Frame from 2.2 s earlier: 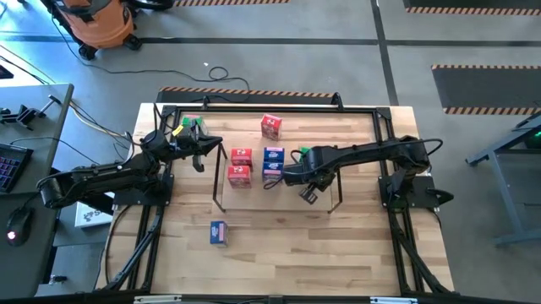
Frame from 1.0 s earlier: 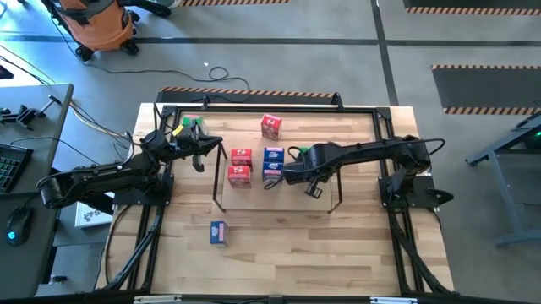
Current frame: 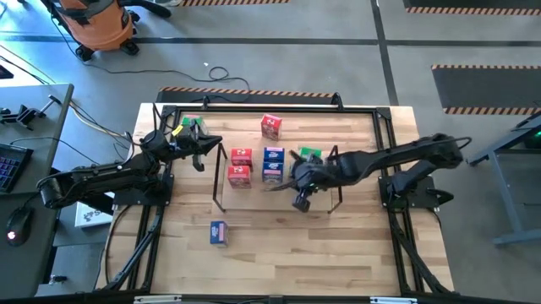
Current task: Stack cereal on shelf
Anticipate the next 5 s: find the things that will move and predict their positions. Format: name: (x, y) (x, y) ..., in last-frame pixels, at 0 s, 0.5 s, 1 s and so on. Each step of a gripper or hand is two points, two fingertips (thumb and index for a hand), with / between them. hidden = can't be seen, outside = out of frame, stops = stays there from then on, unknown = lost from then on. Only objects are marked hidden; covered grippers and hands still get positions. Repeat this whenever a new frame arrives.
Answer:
robot's right gripper: (291, 185)/(291, 185) (297, 180)/(297, 180) (297, 181)/(297, 181) (303, 180)/(303, 180) (308, 162)/(308, 162) (296, 171)/(296, 171) (288, 167)/(288, 167) (293, 169)/(293, 169) (317, 154)/(317, 154) (318, 139)/(318, 139) (304, 143)/(304, 143)

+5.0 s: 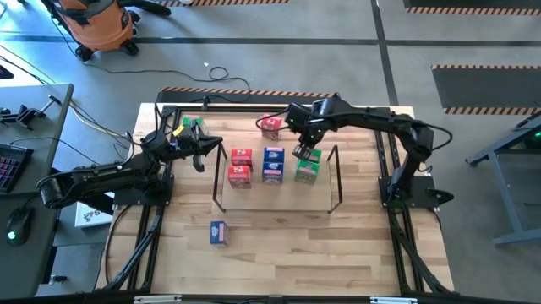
robot's left gripper: (223, 139)/(223, 139) (223, 139)/(223, 139) (223, 139)/(223, 139) (223, 139)/(223, 139) (223, 139)/(223, 139) (223, 138)/(223, 139) (223, 136)/(223, 136) (223, 114)/(223, 114) (216, 106)/(216, 106) (212, 100)/(212, 100) (207, 101)/(207, 101)
robot's right gripper: (304, 143)/(304, 143) (299, 152)/(299, 152) (301, 141)/(301, 141) (297, 162)/(297, 162) (293, 170)/(293, 170) (295, 169)/(295, 169) (294, 155)/(294, 155) (308, 145)/(308, 145) (311, 151)/(311, 151) stops

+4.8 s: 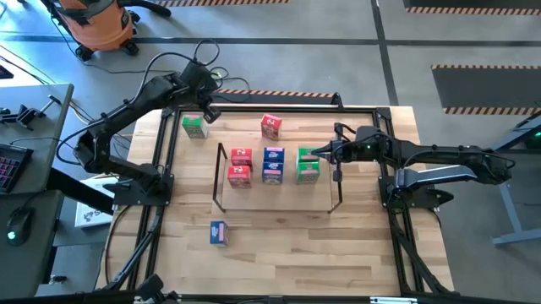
black vacuum wand: hidden hidden hidden hidden hidden (126, 19) (129, 13) (124, 7) hidden hidden hidden
robot's left gripper: (209, 99)/(209, 99) (203, 106)/(205, 108) (202, 105)/(205, 111) (201, 113)/(206, 123) (206, 118)/(210, 131) (203, 118)/(204, 132) (197, 114)/(198, 127) (195, 111)/(196, 124) (196, 113)/(197, 126) (196, 115)/(197, 124) (190, 112)/(191, 120)

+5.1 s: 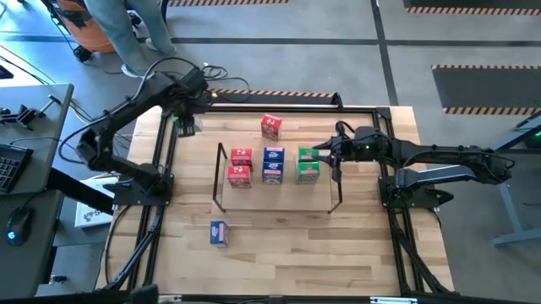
green cereal box: (189, 121) (211, 127) (232, 148) (238, 147) (240, 147) (241, 148) (242, 149) (240, 147) (239, 147) (267, 154) (297, 176)
black vacuum wand: hidden hidden hidden hidden hidden hidden hidden (125, 12) (165, 33) (216, 49) (237, 68)
hand on the left: outside outside outside outside outside outside outside outside outside (196, 20)/(189, 26) (217, 36)/(210, 42)
hand on the right: outside outside outside outside outside outside outside outside outside (263, 15)/(265, 22) (276, 79)/(282, 88)
robot's left gripper: (187, 113)/(188, 121) (201, 117)/(203, 126) (226, 136)/(227, 145) (231, 135)/(231, 144) (231, 135)/(231, 144) (232, 137)/(233, 146) (236, 138)/(236, 148) (237, 136)/(238, 146) (238, 126)/(239, 138) (233, 136)/(233, 148) (230, 145)/(230, 154)
robot's right gripper: (312, 156)/(312, 149) (299, 164)/(299, 148) (264, 160)/(265, 143) (243, 157)/(244, 139) (239, 154)/(242, 136) (240, 151)/(243, 133) (241, 155)/(242, 139) (241, 152)/(241, 143) (246, 150)/(245, 139) (267, 156)/(266, 145) (307, 182)/(307, 172)

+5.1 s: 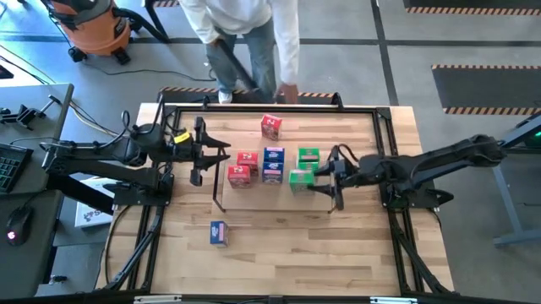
green cereal box: (303, 182) (303, 180) (301, 189) (296, 196) (298, 199) (295, 201) (297, 201) (291, 199) (286, 198) (287, 194) (291, 192)
black vacuum wand: (239, 72) (248, 79) (227, 73) (226, 72) (237, 77) (236, 83) (243, 80) (242, 76) (241, 71) (232, 61) (195, 61)
hand on the left: (222, 40)/(216, 46) (232, 50)/(225, 57) (214, 39)/(206, 47) (210, 33)/(203, 41) (216, 47)/(209, 54) (216, 54)/(209, 63) (226, 52)/(219, 61) (220, 44)/(213, 52) (214, 36)/(207, 44) (203, 23)/(196, 31) (187, 13)/(179, 20)
hand on the right: (279, 95)/(287, 105) (277, 100)/(285, 106) (276, 102)/(284, 106) (274, 103)/(283, 106) (274, 103)/(282, 106) (274, 103)/(282, 106) (274, 103)/(282, 106) (275, 103)/(283, 106) (276, 102)/(284, 106) (276, 102)/(284, 106) (268, 67)/(275, 75)
robot's left gripper: (231, 146)/(231, 155) (232, 145)/(232, 154) (233, 145)/(233, 155) (233, 147)/(233, 156) (234, 159)/(233, 168) (231, 162)/(230, 171) stops
robot's right gripper: (308, 185)/(308, 175) (309, 186)/(309, 176) (305, 190)/(305, 179) (289, 200)/(291, 191) (286, 205)/(289, 191) (279, 201)/(283, 186) (280, 205)/(282, 191) (275, 202)/(276, 194) (275, 204)/(276, 195) (282, 196)/(283, 189) (284, 194)/(287, 183)

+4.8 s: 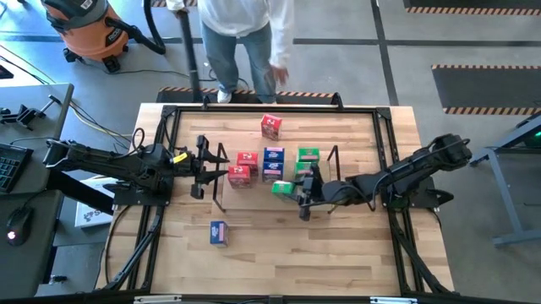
green cereal box: (287, 192) (296, 192) (301, 192) (301, 193) (303, 191) (302, 192) (304, 190) stops
black vacuum wand: (191, 59) (200, 63) (195, 66) (181, 64) (188, 59) (192, 63) (195, 62) (198, 62) (207, 57) (236, 31) (249, 30)
hand on the left: (187, 10)/(178, 17) (188, 18)/(180, 24) (189, 25)/(180, 29) (194, 24)/(185, 26) (206, 16)/(197, 17) (204, 23)/(194, 24) (198, 22)/(188, 24) (193, 20)/(183, 24) (193, 17)/(184, 23) (208, 10)/(200, 17) outside
hand on the right: (274, 79)/(281, 85) (259, 50)/(266, 59) (263, 39)/(268, 48) (258, 59)/(262, 67) (201, 66)/(204, 78) (240, 30)/(247, 38) (246, 21)/(252, 29) (253, 13)/(258, 19) (261, 7)/(265, 14) (249, 9)/(254, 16) (225, 25)/(234, 31)
robot's right gripper: (284, 193)/(286, 184) (287, 194)/(291, 181) (288, 190)/(292, 177) (287, 198)/(292, 181) (294, 194)/(301, 178) (296, 198)/(303, 182) (298, 198)/(302, 186) (305, 192)/(306, 180) stops

